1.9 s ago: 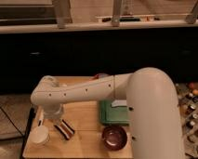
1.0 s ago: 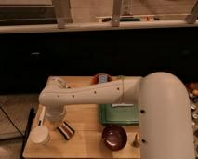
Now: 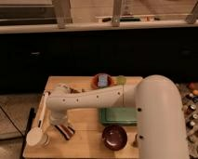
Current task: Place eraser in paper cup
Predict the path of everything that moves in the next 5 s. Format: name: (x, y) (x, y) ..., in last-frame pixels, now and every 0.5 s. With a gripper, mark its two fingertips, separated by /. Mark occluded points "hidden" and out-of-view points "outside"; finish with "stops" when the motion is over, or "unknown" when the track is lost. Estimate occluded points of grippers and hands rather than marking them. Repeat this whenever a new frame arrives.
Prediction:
striped eraser: (65, 130) (65, 130) (65, 130) (65, 131) (65, 133) (69, 129) (71, 124) (67, 119) (60, 117) (50, 120) (40, 126)
robot's right gripper: (69, 129)/(46, 135) (74, 130)/(52, 135) (77, 130)/(55, 135) (73, 130)/(57, 133) (67, 131)/(64, 131) (67, 127)/(66, 127) (69, 122)/(68, 122) (66, 118)/(64, 118) (58, 116)/(57, 117) (48, 119)/(46, 119) (36, 125)/(35, 126)

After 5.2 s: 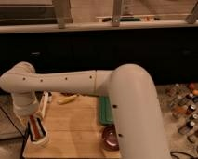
striped eraser: (36, 128) (33, 132) (35, 133) (36, 135) (37, 135) (35, 136) (36, 131) stops
robot's right gripper: (32, 128)/(30, 129) (29, 132)/(28, 133) (30, 136)/(29, 137) (32, 135)/(30, 137) (41, 131)/(23, 140) (46, 129)/(18, 141) (46, 129)/(18, 141) (48, 127)/(20, 139) (50, 124)/(23, 136) (50, 122)/(22, 134) (50, 122)/(22, 134)

